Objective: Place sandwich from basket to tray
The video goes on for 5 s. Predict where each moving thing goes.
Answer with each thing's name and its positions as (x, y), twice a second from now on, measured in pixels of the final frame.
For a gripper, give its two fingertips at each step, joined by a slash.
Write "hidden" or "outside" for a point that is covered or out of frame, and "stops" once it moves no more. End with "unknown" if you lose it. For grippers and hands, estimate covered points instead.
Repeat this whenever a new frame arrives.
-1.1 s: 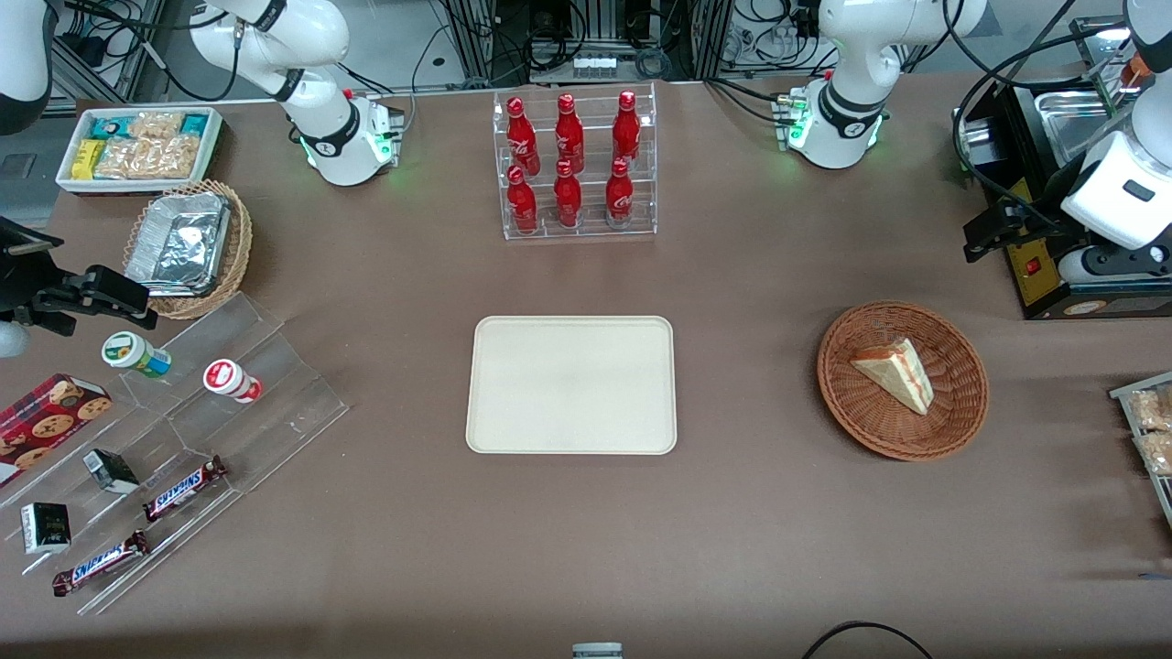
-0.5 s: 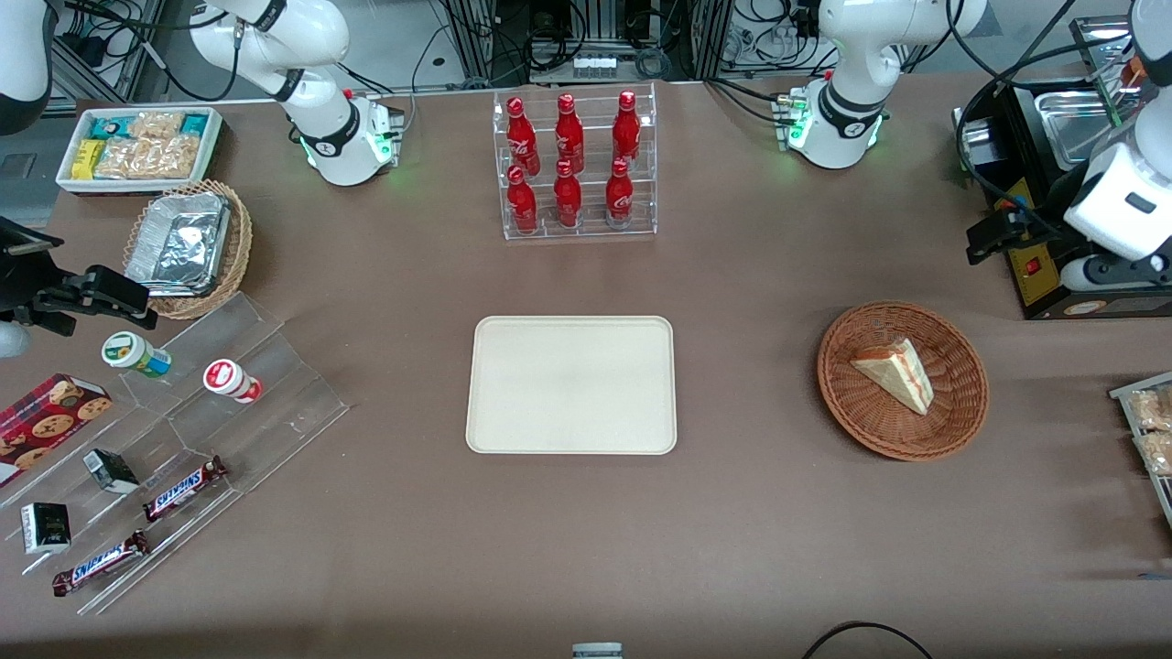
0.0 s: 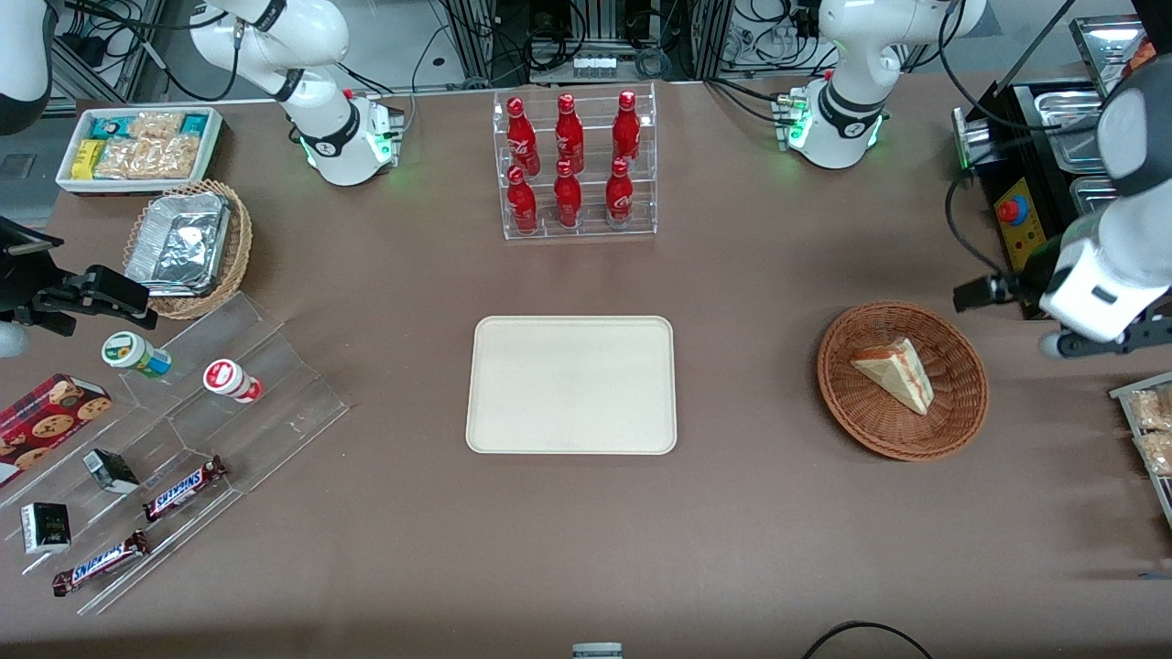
triangular sandwich: (897, 373) (897, 373) (897, 373) (897, 373) (887, 375) (850, 380) (813, 386) (722, 386) (662, 382) (630, 377) (630, 375)
gripper: (959, 306)/(1025, 294) (918, 356)/(966, 331) (907, 371)/(947, 342) (886, 381)/(920, 350) (885, 374)/(902, 358) (889, 362)/(901, 353) (812, 371)/(824, 366) (702, 368)/(712, 367) (639, 363)/(648, 363) (626, 360)/(639, 361) (626, 360)/(643, 362)

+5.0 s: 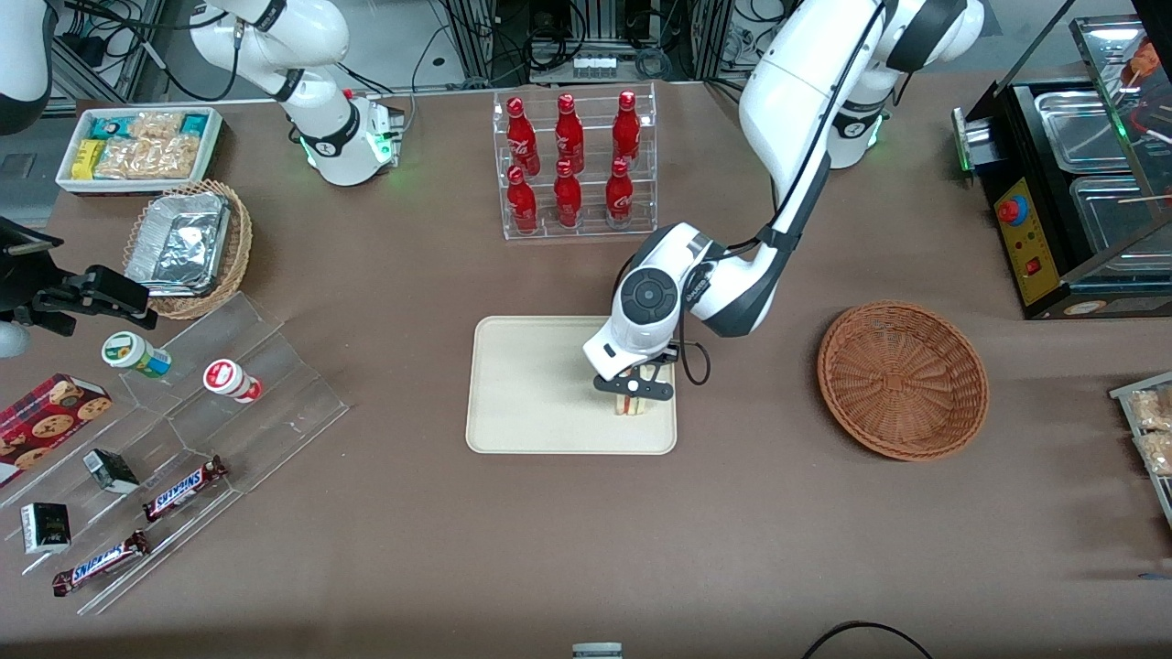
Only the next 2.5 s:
gripper: (627, 360)/(643, 362) (617, 362)/(654, 364) (669, 385)/(723, 378) (787, 371)/(848, 361) (903, 330)/(974, 324) (963, 270)/(1039, 263)

